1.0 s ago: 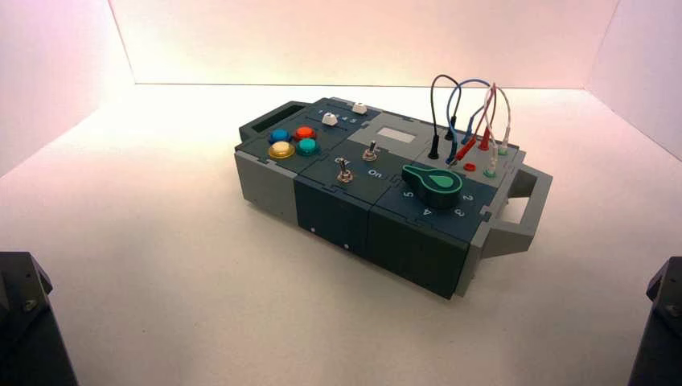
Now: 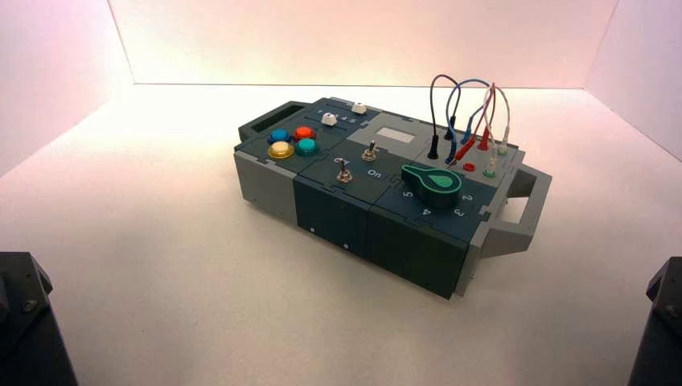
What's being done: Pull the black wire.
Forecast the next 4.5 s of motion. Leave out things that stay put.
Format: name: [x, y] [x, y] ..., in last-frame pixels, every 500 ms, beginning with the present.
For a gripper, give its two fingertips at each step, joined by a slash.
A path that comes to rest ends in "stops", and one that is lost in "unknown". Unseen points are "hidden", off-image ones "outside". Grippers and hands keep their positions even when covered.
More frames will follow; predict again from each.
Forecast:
robot's right gripper: outside [484, 56]/[485, 56] [426, 89]/[465, 86] [414, 134]/[461, 125] [418, 142]/[467, 130] [411, 143]/[459, 130] [424, 143]/[451, 135] [437, 137]/[445, 135] [451, 112]/[459, 110] [441, 109]/[501, 95]

